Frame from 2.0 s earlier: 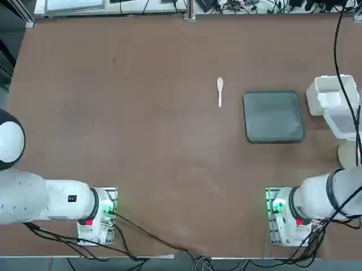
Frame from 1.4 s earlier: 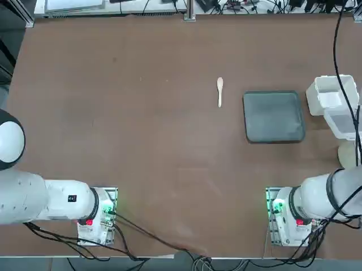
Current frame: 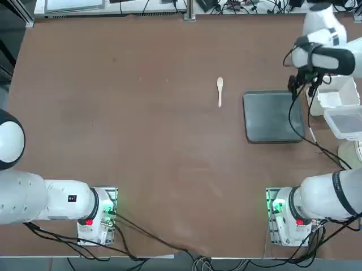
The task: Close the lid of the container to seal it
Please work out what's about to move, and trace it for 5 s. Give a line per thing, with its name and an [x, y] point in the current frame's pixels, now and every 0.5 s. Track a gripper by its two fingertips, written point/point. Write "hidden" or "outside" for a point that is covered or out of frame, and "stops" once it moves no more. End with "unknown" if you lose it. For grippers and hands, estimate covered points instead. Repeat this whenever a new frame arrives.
translucent hinged container lid: [346, 123] [346, 123] [346, 123] [346, 123] [346, 123] [346, 123] [346, 123] [348, 121] [349, 114] [350, 102] [348, 95]
right black gripper: [294, 100]/[311, 97] [296, 119]/[308, 117] [305, 133]/[313, 131] [315, 139]/[321, 137] [319, 141]/[324, 139] [322, 142]/[327, 140] [328, 143]/[333, 140] [332, 142]/[337, 138] [334, 134]/[340, 130] [339, 116]/[344, 112] [350, 96]/[355, 92]

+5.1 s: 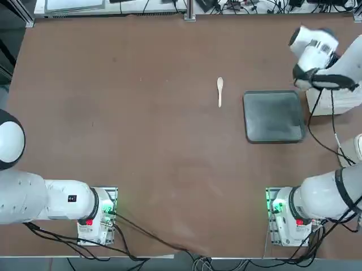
translucent hinged container lid: [348, 93] [345, 88] [343, 86] [343, 86] [343, 86] [342, 87] [341, 87] stops
right black gripper: [352, 91]/[357, 86] [355, 73]/[360, 70] [356, 61]/[361, 59] [356, 66]/[360, 65] [349, 76]/[354, 75] [343, 78]/[348, 77] [338, 79]/[343, 78] [334, 79]/[339, 78] [334, 78]/[339, 78] [334, 78]/[339, 77] [339, 79]/[344, 79]

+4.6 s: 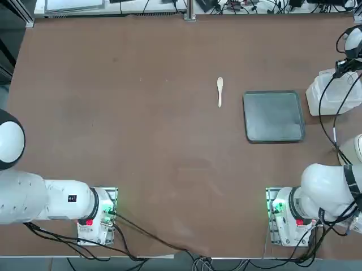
right black gripper: [334, 78]/[339, 77] [341, 80]/[345, 79] [348, 82]/[352, 81] [353, 83]/[357, 82] [351, 80]/[355, 79] [348, 72]/[352, 73] [346, 59]/[351, 60] [341, 45]/[347, 45] [325, 29]/[340, 30] [316, 15]/[337, 16] [316, 8]/[338, 10]

